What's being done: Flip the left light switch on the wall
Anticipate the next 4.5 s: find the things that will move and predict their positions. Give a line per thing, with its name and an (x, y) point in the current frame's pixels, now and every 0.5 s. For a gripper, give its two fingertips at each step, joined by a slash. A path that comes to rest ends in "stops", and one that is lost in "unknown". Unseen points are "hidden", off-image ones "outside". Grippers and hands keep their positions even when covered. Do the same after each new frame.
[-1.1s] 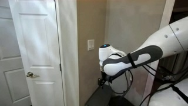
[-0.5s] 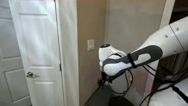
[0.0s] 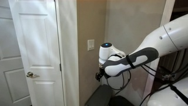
gripper: (107, 76)/(99, 81) (100, 64)/(94, 66) (97, 56)/(94, 57) (93, 52)/(93, 52) (93, 50)/(92, 50) (91, 48)/(91, 48) (91, 48)/(91, 48) (92, 51)/(91, 51) (94, 54)/(94, 54) (95, 54)/(93, 54)

